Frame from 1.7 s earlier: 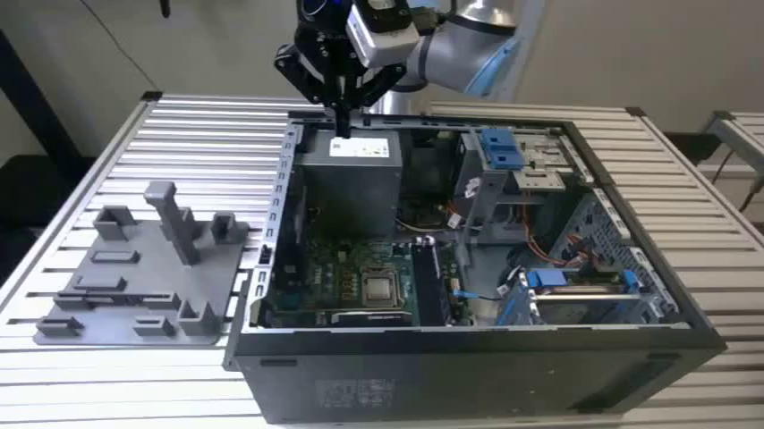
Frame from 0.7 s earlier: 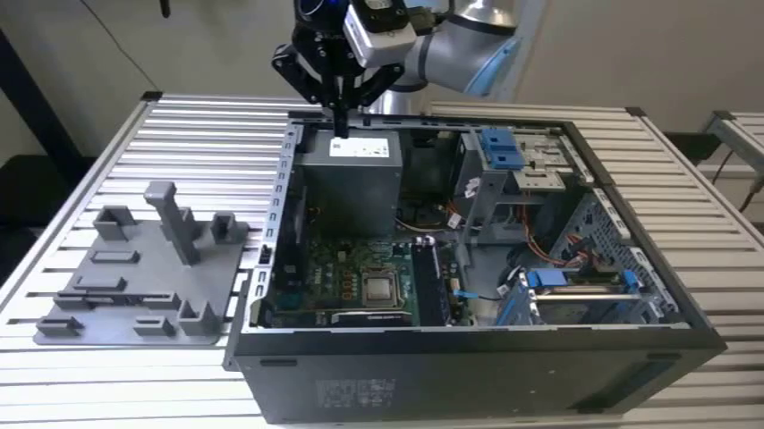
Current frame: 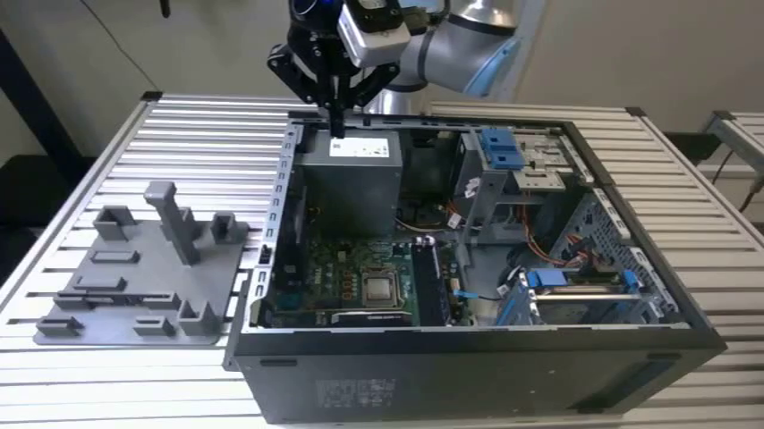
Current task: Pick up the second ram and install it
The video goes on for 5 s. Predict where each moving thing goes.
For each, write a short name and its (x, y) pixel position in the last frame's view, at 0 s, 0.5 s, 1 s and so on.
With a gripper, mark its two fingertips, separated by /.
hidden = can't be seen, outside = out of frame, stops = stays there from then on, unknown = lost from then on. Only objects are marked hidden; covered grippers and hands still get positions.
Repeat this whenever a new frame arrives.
gripper: (337, 132)/(337, 132) (333, 132)/(333, 132) (328, 132)/(327, 132) (323, 132)/(322, 132) (316, 132)/(315, 132) (308, 132)/(308, 132) (302, 132)/(301, 132) (296, 132)/(295, 132) (289, 132)/(289, 132) (282, 132)/(282, 132) (275, 132)/(275, 132)

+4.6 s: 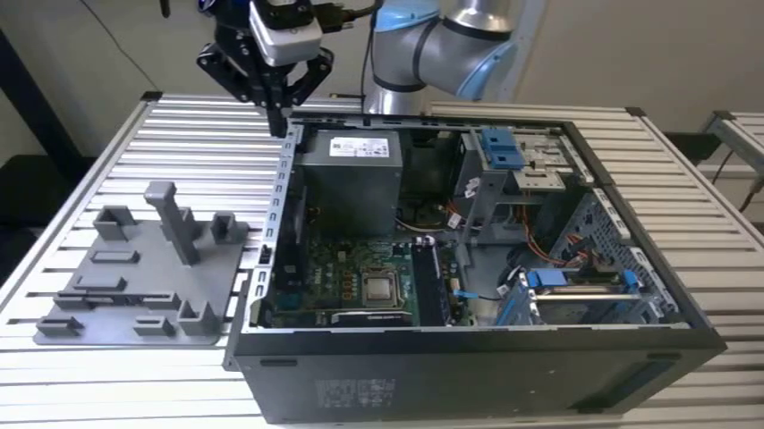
gripper: (281, 132)/(280, 132) (274, 132)/(273, 132) (267, 132)/(266, 132) (260, 132)/(259, 132) (253, 132)/(253, 132) (246, 132)/(245, 132) (238, 132)/(237, 132) (228, 132)/(228, 132) (219, 132)/(218, 132) (209, 132)/(209, 132) (200, 132)/(199, 132)

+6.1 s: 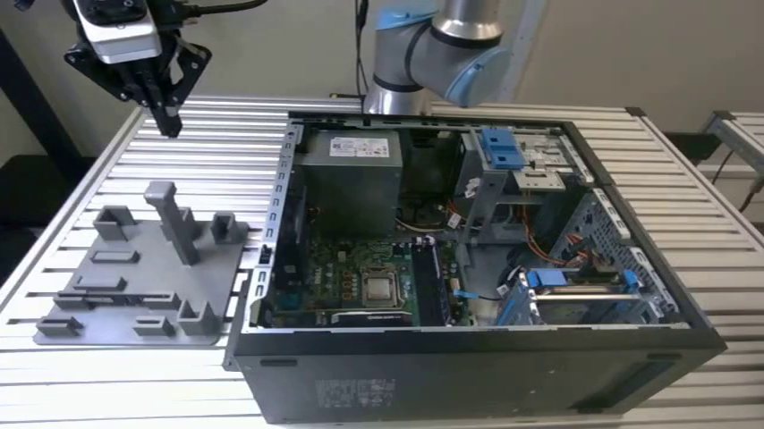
gripper: (175, 132)/(174, 132) (163, 132)/(163, 132) (152, 132)/(152, 132) (141, 132)/(141, 132) (130, 132)/(130, 132) (119, 133)/(119, 132) (109, 133)/(108, 132) (99, 133)/(98, 133) (91, 133)/(90, 133) stops

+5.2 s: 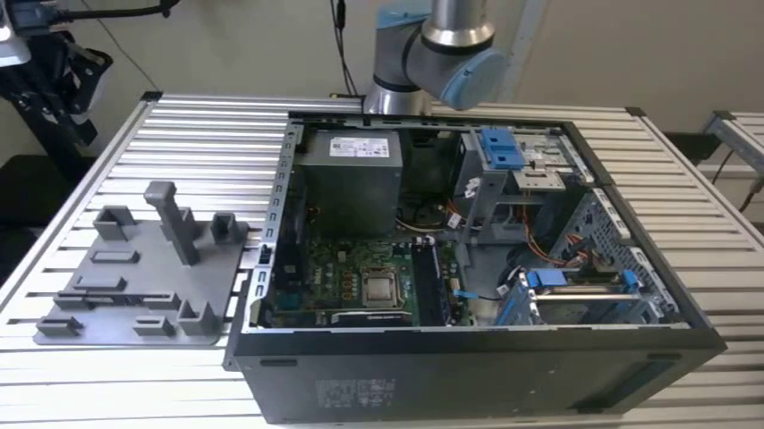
gripper: (86, 140)/(86, 140) (81, 147)/(80, 147) (75, 156)/(74, 156) (69, 165)/(68, 165) (64, 173)/(63, 173) (58, 180)/(58, 180) stops

